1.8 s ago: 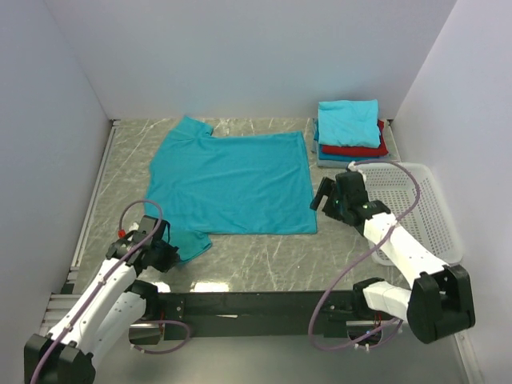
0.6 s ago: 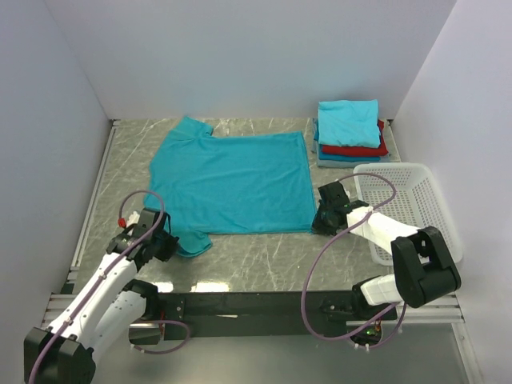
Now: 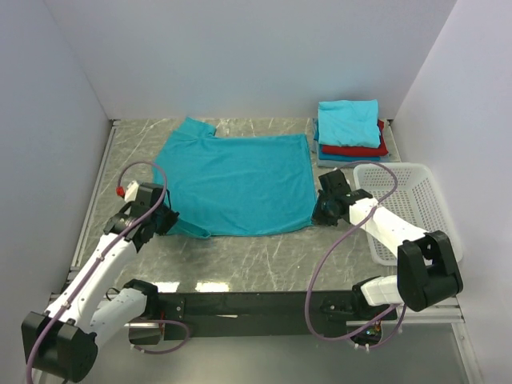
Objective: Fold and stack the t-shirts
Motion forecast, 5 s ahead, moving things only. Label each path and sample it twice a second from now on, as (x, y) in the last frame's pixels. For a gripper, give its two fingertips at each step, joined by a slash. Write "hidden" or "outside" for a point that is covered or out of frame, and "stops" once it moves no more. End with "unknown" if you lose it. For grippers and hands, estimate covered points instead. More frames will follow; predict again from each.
teal t-shirt: (230, 183) (231, 178) (231, 173) (231, 171) (231, 170) (230, 170) (230, 170) (230, 170) (229, 180) (229, 199) (229, 210)
robot's left gripper: (177, 218)/(177, 218) (177, 191)/(177, 191) (174, 174)/(174, 174) (177, 163)/(177, 163) (180, 157)/(180, 157) (177, 157)/(190, 147) (178, 166)/(195, 151) (185, 187)/(202, 172) (184, 192)/(201, 177) (172, 235)/(189, 216) (156, 213)/(171, 194)
robot's right gripper: (313, 222)/(313, 222) (313, 211)/(313, 211) (311, 199)/(311, 199) (312, 191)/(312, 191) (311, 188)/(311, 188) (307, 178)/(319, 183) (288, 179)/(309, 186) (276, 189)/(297, 193) (278, 193)/(300, 197) (283, 222)/(305, 225) (289, 203)/(314, 207)

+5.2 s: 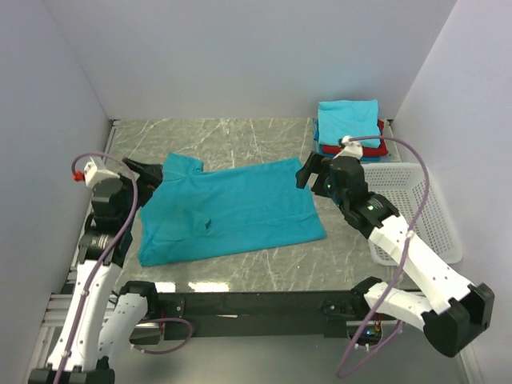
robot's left gripper: (144, 186)/(160, 166) (145, 155)/(166, 138) (161, 142)/(180, 133) (167, 154)/(182, 148) (171, 154)/(174, 153) (172, 154)/(172, 154) (172, 156)/(172, 156) stops
robot's right gripper: (297, 173)/(323, 179) (295, 154)/(322, 162) (299, 160)/(324, 167) (303, 170)/(329, 176) (303, 170)/(329, 177) (297, 159)/(322, 164) (281, 149)/(304, 152) (283, 154)/(303, 156) (293, 154)/(301, 156) (296, 156)/(298, 156) (296, 159)/(296, 159)

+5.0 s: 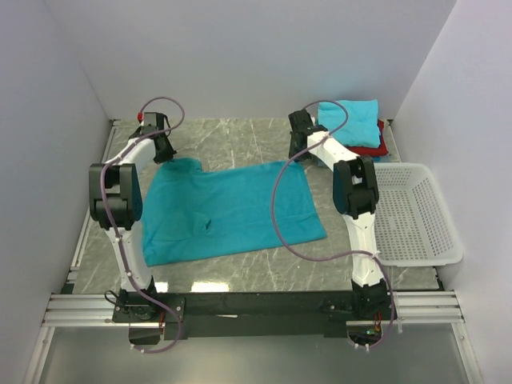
teal t-shirt: (229, 211) (229, 212) (229, 215) (229, 220) (230, 222) stops
robot's left gripper: (170, 158)/(170, 158) (170, 170)/(170, 170) (166, 184)/(166, 184) (156, 190)/(156, 190) (156, 205)/(156, 205) (155, 223)/(160, 216) (150, 226)/(161, 203) (164, 218)/(180, 198) (157, 212)/(176, 194) (169, 221)/(187, 203) (173, 227)/(190, 209)
robot's right gripper: (296, 159)/(296, 159) (297, 161)/(297, 161) (307, 167)/(307, 167) (311, 174)/(311, 174) (312, 179)/(312, 179) (313, 192)/(315, 192) (297, 190)/(318, 192) (266, 200)/(286, 197) (268, 204)/(287, 201) stops

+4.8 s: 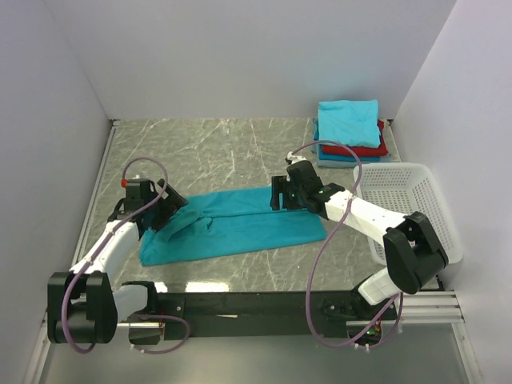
robot's left gripper: (171, 220)/(187, 202) (173, 228)/(190, 210) (176, 236)/(194, 218) (160, 208)/(176, 187) (162, 210)/(175, 190) (164, 211)/(177, 191) (165, 211)/(178, 192) (165, 211)/(178, 192) (160, 212)/(173, 192) (178, 223)/(191, 204) (178, 223)/(192, 203)
robot's right gripper: (271, 204)/(291, 202) (271, 204)/(291, 202) (269, 207)/(289, 204) (216, 205)/(230, 196) (177, 210)/(188, 200) (174, 228)/(184, 218) (189, 245)/(196, 233) (192, 250)/(198, 237) (211, 241)/(220, 225) (272, 198)/(294, 197) (271, 203)/(293, 203)

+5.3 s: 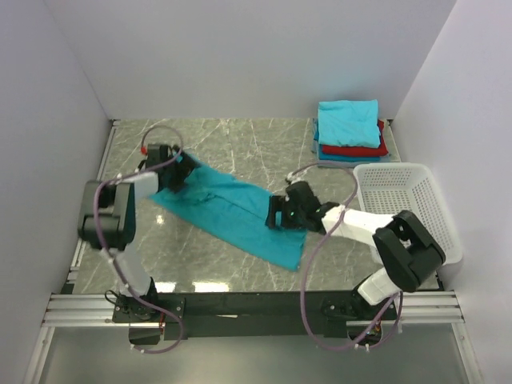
teal t-shirt: (232, 210) (241, 197) (244, 194) (245, 194) (245, 194) (245, 194) (245, 194) (244, 196) (246, 205) (248, 199) (248, 188)
robot's left gripper: (188, 183)/(201, 165) (239, 141)/(254, 129) (248, 140)/(262, 131) (226, 134)/(245, 128) (210, 239)/(229, 229) (208, 261)/(222, 250) (213, 263)/(215, 262) (215, 263)/(215, 263) (215, 273)/(215, 273) (223, 250)/(223, 250) (227, 212)/(227, 212)
robot's right gripper: (266, 224)/(288, 224) (235, 268)/(256, 258) (235, 260)/(258, 250) (267, 215)/(294, 217) (276, 237)/(299, 238) (265, 252)/(285, 253) (265, 260)/(281, 261) (275, 263)/(275, 263) (274, 279)/(274, 279) (271, 254)/(271, 254) (270, 211)/(270, 211)

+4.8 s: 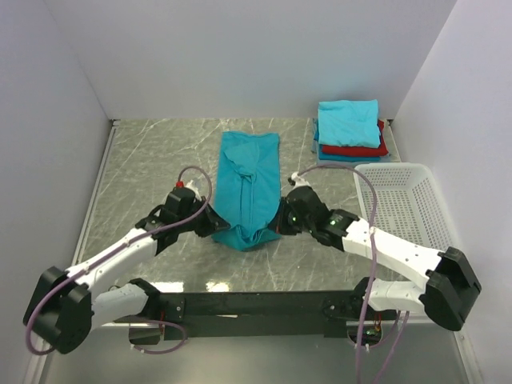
teal t-shirt: (248, 191) (248, 184) (248, 182) (248, 180) (248, 179) (248, 179) (248, 179) (248, 179) (248, 179) (248, 180) (246, 186)
robot's left gripper: (229, 225)/(229, 225) (226, 195)/(226, 195) (226, 185)/(226, 185) (225, 181)/(225, 181) (220, 183)/(225, 179) (207, 175)/(225, 164) (203, 217)/(220, 207) (208, 225)/(219, 218) (217, 222)/(217, 222) (216, 222)/(216, 222) (215, 233)/(215, 233)
robot's right gripper: (270, 226)/(270, 226) (272, 200)/(272, 200) (272, 187)/(272, 187) (274, 184)/(274, 184) (273, 182)/(274, 182) (266, 177)/(286, 180) (274, 214)/(294, 216) (274, 222)/(292, 225) (274, 226)/(291, 230) (278, 226)/(280, 227) (278, 236)/(278, 236)

